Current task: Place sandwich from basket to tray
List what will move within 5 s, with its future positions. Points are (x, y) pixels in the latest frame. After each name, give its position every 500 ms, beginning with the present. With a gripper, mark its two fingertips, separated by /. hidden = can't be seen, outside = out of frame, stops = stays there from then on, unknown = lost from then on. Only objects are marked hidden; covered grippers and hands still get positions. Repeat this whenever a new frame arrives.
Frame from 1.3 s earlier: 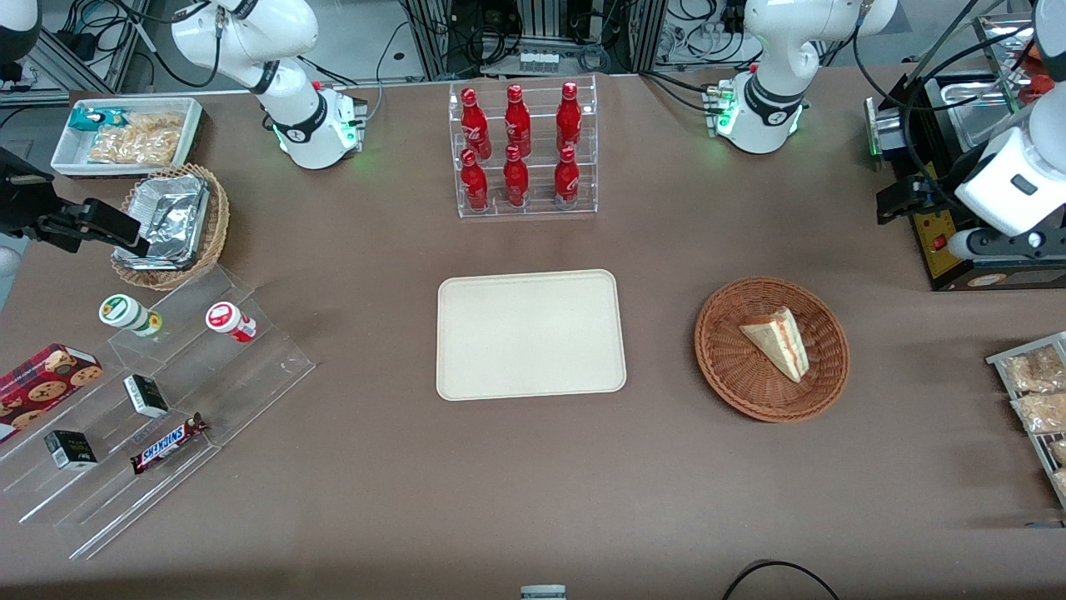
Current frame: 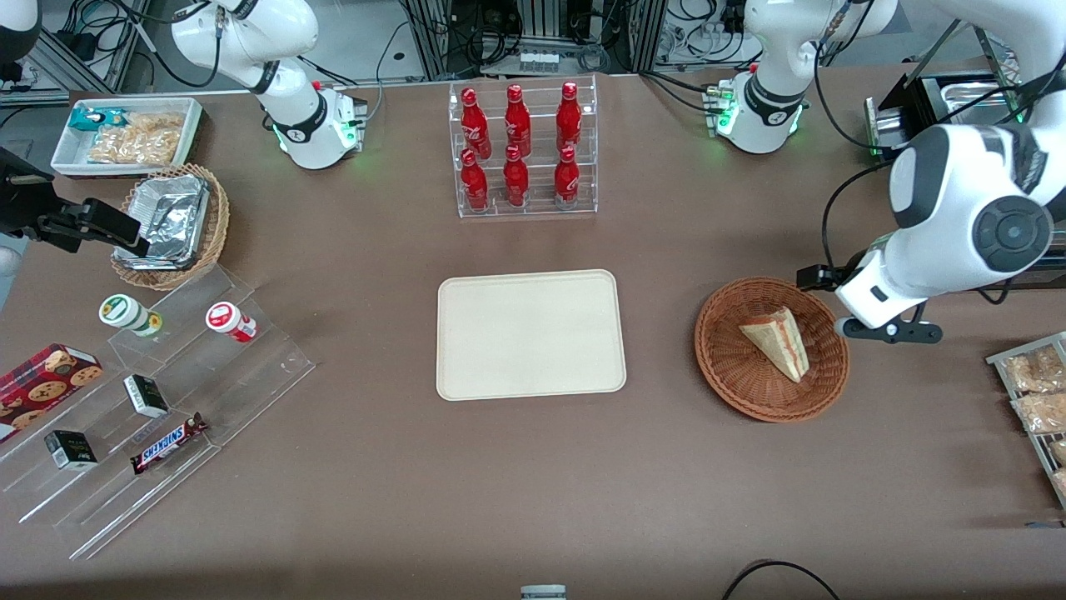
triangular sandwich: (778, 343) (778, 343) (778, 343) (778, 343) (772, 342) (747, 336) (722, 330) (687, 325) (608, 328) (557, 333) (537, 335)
gripper: (806, 286)/(860, 290) (780, 307)/(830, 305) (769, 322)/(810, 303) (766, 341)/(796, 311) (765, 340)/(786, 317) (774, 325)/(783, 318) (758, 308)/(766, 306) (682, 294)/(690, 293) (601, 298)/(608, 297) (548, 312)/(555, 310) (532, 313)/(539, 311)

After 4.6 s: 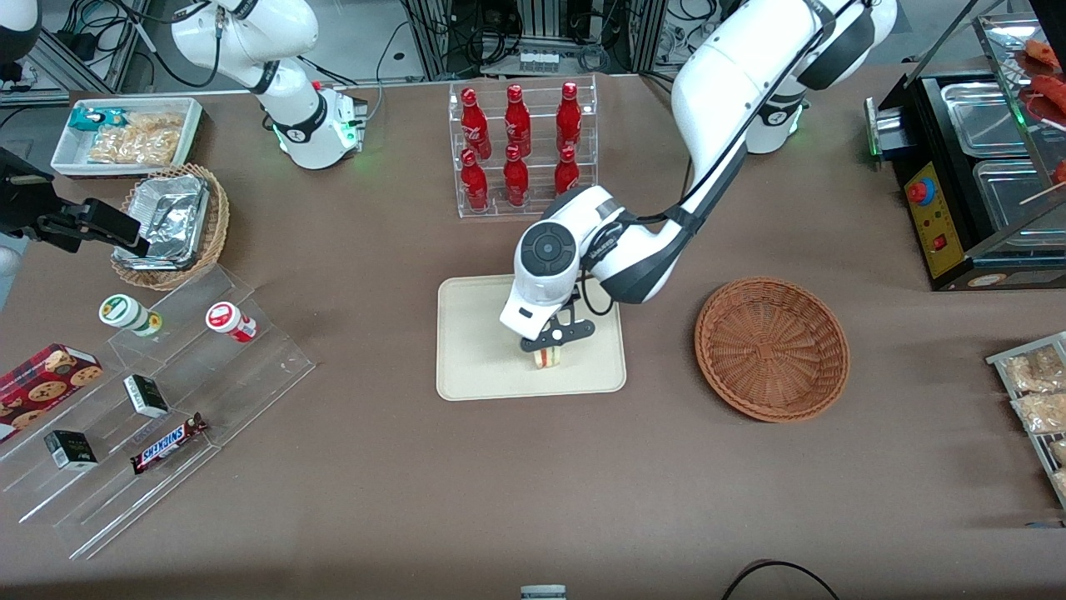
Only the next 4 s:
gripper: (538, 314)/(545, 312) (531, 316)/(538, 314) (525, 318)/(540, 315) (507, 321)/(552, 310) (558, 314)/(607, 300) (681, 310)/(737, 298) (770, 280)/(831, 275) (840, 239)/(904, 242) (884, 224)/(951, 224)

